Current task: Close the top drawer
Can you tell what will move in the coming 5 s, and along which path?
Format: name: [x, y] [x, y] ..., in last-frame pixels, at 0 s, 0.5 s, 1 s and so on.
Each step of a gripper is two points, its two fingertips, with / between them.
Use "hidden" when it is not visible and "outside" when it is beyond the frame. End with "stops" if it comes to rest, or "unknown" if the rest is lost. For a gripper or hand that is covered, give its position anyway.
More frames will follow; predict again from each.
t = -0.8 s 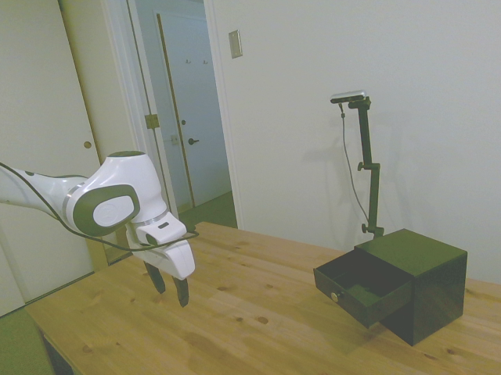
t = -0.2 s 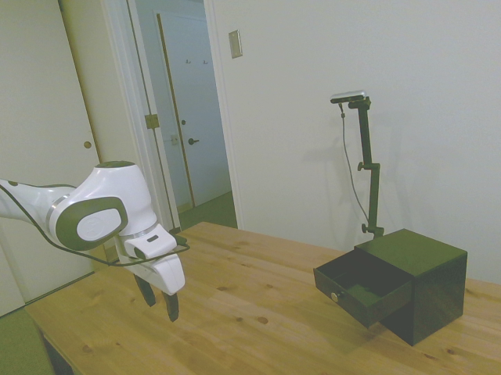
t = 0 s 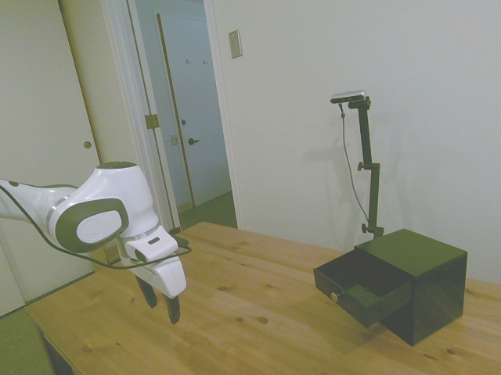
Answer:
black drawer with brass knob: [366, 285] [366, 285] [366, 285] [366, 285] [366, 285] [366, 285] [366, 285] [367, 285] [378, 279] [389, 274] [400, 268]
gripper: [176, 318]/[156, 303] [202, 330]/[185, 307] [254, 324]/[237, 298] [300, 316]/[280, 290] [314, 305]/[296, 285] [314, 293]/[307, 286] [312, 290]/[312, 290] [324, 289]/[324, 289] [338, 282]/[338, 282] [353, 278]/[353, 278] [366, 273]/[366, 273]

